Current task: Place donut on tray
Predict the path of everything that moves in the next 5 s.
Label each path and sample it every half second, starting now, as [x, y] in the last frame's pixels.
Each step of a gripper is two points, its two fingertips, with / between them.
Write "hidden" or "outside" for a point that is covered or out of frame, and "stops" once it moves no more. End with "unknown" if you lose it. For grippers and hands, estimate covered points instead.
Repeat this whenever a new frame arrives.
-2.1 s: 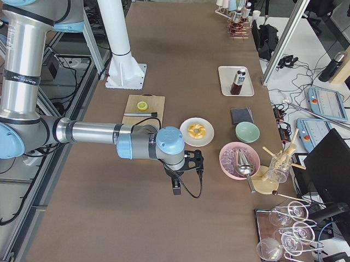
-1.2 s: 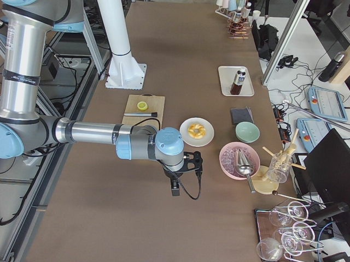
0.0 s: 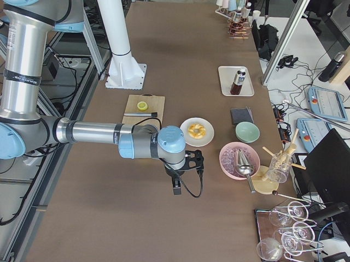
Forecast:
white round plate: [197, 132] [197, 132] [197, 132] [197, 132] [197, 132] [197, 132] [197, 131] [197, 116] [196, 96] [196, 79] [196, 66]
yellow glazed donut: [197, 131] [197, 131] hidden hidden hidden hidden hidden hidden hidden hidden [197, 64]
robot's left gripper: outside outside outside outside outside outside outside outside outside [196, 7]/[194, 11] [194, 22]/[194, 25]
robot's right gripper: [177, 171]/[178, 191] [178, 167]/[181, 186] [185, 152]/[189, 168] [195, 142]/[197, 157] [199, 139]/[199, 152] [198, 141]/[198, 151] [198, 143]/[198, 149] [200, 131]/[200, 132] [197, 106]/[197, 107] [194, 91]/[194, 91] [195, 77]/[195, 77]

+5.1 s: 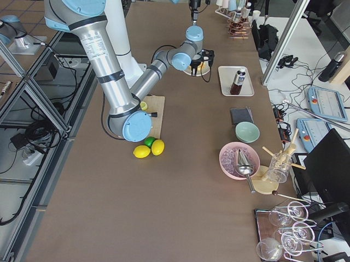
white round plate: [196, 64] [191, 60] [187, 55] [185, 52] [186, 51] [191, 53] [196, 55] [209, 60] [225, 67] [231, 70] [233, 72]
yellow glazed donut: [197, 64] [193, 60] [188, 56] [186, 53] [188, 52] [193, 55] [199, 57] [212, 63] [229, 69] [236, 72] [238, 74]
robot's left gripper: [192, 24]/[194, 27] [186, 36]/[189, 40] [184, 41]/[186, 44] [183, 42]/[185, 45] [183, 44]/[184, 46] [184, 44]/[184, 45] [188, 46]/[188, 46] [207, 51]/[207, 52] [219, 59]/[220, 59] [226, 66]/[226, 66] [227, 67]/[227, 68]
robot's right gripper: [195, 76]/[195, 76] [190, 70]/[190, 70] [184, 66]/[184, 66] [182, 64]/[182, 64] [182, 61]/[182, 62] [182, 60]/[182, 60] [185, 56]/[184, 63] [188, 64]/[186, 75] [192, 84]/[192, 95] [192, 106]/[193, 118] [192, 112]/[194, 125]

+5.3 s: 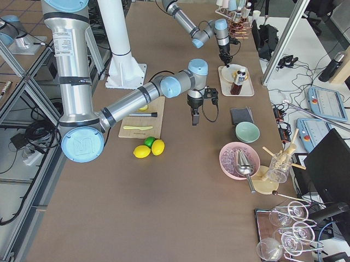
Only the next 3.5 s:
robot's left gripper: [227, 67]/[227, 68] [225, 63]/[231, 65] [216, 37]/[220, 41] [208, 6]/[207, 11] outside outside stops
robot's right gripper: [192, 112]/[194, 125] [194, 112]/[195, 125] [198, 121]/[200, 135] [200, 136]/[204, 152] [192, 150]/[196, 167] [189, 158]/[193, 176] stops

